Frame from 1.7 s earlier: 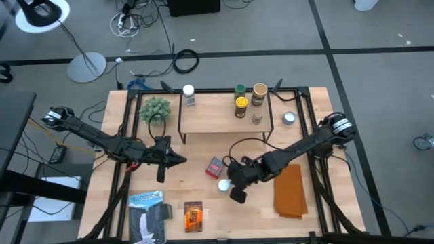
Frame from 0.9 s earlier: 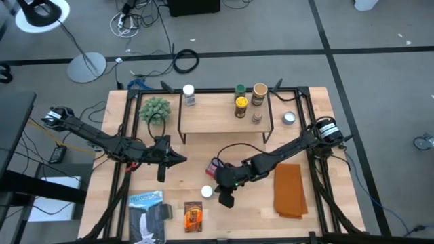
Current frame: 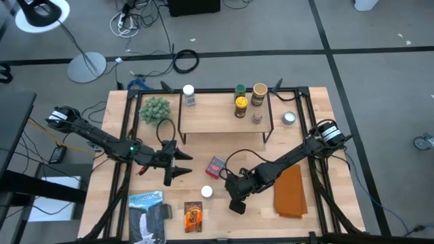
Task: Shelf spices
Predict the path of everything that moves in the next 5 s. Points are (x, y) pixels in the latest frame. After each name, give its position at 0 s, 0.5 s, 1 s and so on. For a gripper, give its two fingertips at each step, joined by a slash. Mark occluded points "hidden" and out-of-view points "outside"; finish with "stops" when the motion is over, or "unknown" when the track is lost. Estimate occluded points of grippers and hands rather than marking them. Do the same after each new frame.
white-capped spice bottle: (207, 192) (207, 192) (207, 192) hidden hidden hidden hidden hidden hidden (196, 104) (192, 107)
robot's left gripper: (192, 159)/(192, 170) (197, 164)/(197, 176) (204, 177)/(205, 190) (208, 186)/(209, 198) (209, 186)/(210, 198) (208, 189)/(209, 200) (207, 188)/(207, 197) (208, 168)/(207, 177) (207, 128)/(206, 137) (196, 108)/(196, 116) (190, 108)/(191, 116)
robot's right gripper: (233, 195)/(233, 195) (233, 195)/(233, 195) (243, 188)/(243, 188) (241, 188)/(241, 188) (241, 187)/(241, 187) (241, 187)/(241, 187) (241, 187)/(241, 187) (241, 188)/(241, 188) (240, 191)/(240, 191) stops

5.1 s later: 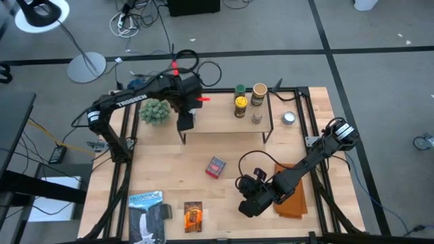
robot's left gripper: (190, 110)/(191, 118) (191, 111)/(192, 120) (190, 110)/(191, 120) (191, 107)/(192, 117) (190, 100)/(192, 111) (188, 100)/(190, 111) (179, 116)/(179, 116) (181, 149)/(181, 149) (183, 147)/(183, 147) (183, 149)/(183, 149) (183, 150)/(183, 150)
robot's right gripper: (241, 192)/(241, 192) (241, 192)/(241, 192) (241, 192)/(241, 192) (241, 192)/(241, 192) (241, 192)/(241, 192) (241, 192)/(241, 192) (239, 191)/(239, 191) (225, 177)/(225, 177) (204, 145)/(204, 145) (196, 120)/(196, 120) (200, 110)/(200, 110)

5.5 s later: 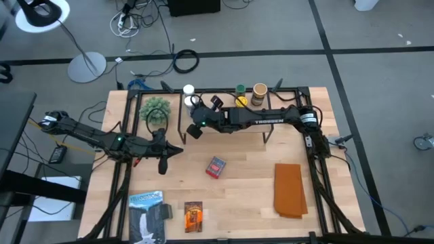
red-lidded spice tin: (216, 167) (216, 167) (216, 167) (216, 167) (216, 167) (216, 167) (216, 167) (215, 167) (213, 173) (211, 180) (210, 180)
robot's left gripper: (183, 151)/(183, 151) (183, 152)/(183, 152) (183, 152)/(183, 152) (183, 152)/(183, 152) (184, 153)/(184, 153) (184, 153)/(184, 153) (185, 154)/(185, 156) (189, 158)/(189, 162) (201, 166)/(201, 171) (199, 174)/(200, 177) (196, 176)/(196, 179)
robot's right gripper: (195, 112)/(195, 112) (201, 106)/(201, 106) (198, 109)/(198, 109) (197, 120)/(197, 120) (218, 146)/(218, 146) (241, 174)/(241, 174) (242, 177)/(242, 177) (225, 157)/(225, 157) (223, 173)/(223, 173) (222, 174)/(222, 174) (218, 166)/(218, 166)

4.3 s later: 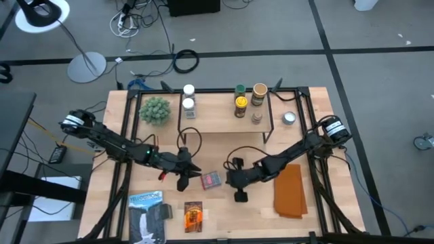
robot's left gripper: (201, 170)/(201, 174) (196, 176)/(196, 180) (196, 174)/(196, 178) (196, 174)/(196, 178) (197, 174)/(197, 178) (200, 175)/(201, 179) (202, 167)/(204, 170) (199, 175)/(200, 178) (195, 185)/(196, 188) (200, 185)/(200, 188) (207, 176)/(208, 180)
robot's right gripper: (226, 183)/(226, 183) (219, 166)/(219, 166) (216, 168)/(216, 168) (216, 168)/(216, 168) (216, 166)/(216, 166) (220, 173)/(220, 173) (223, 186)/(223, 186) (220, 171)/(220, 171) (220, 173)/(220, 173) (219, 174)/(219, 174) (222, 187)/(222, 187)

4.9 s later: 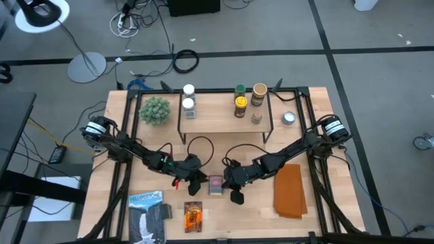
robot's right gripper: (222, 187)/(222, 187) (223, 182)/(223, 182) (231, 179)/(232, 179) (228, 179)/(228, 179) (224, 177)/(224, 177) (221, 176)/(221, 176) (224, 175)/(224, 175) (223, 176)/(223, 176) stops

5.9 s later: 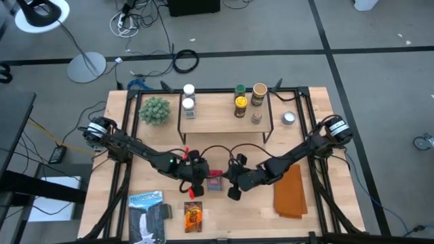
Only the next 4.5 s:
robot's left gripper: (207, 171)/(208, 175) (208, 167)/(209, 170) (205, 174)/(205, 177) (205, 177)/(205, 180) (207, 177)/(207, 180) (203, 172)/(204, 176) (191, 166)/(192, 169) (192, 168)/(191, 170) (193, 164)/(192, 174) (192, 167)/(191, 177)
robot's right gripper: (222, 175)/(222, 175) (221, 177)/(221, 177) (221, 178)/(221, 178) (222, 181)/(222, 181) (221, 181)/(221, 181) (222, 180)/(222, 180) (232, 174)/(232, 174) (235, 170)/(235, 170) (235, 170)/(235, 170) (232, 167)/(232, 165)

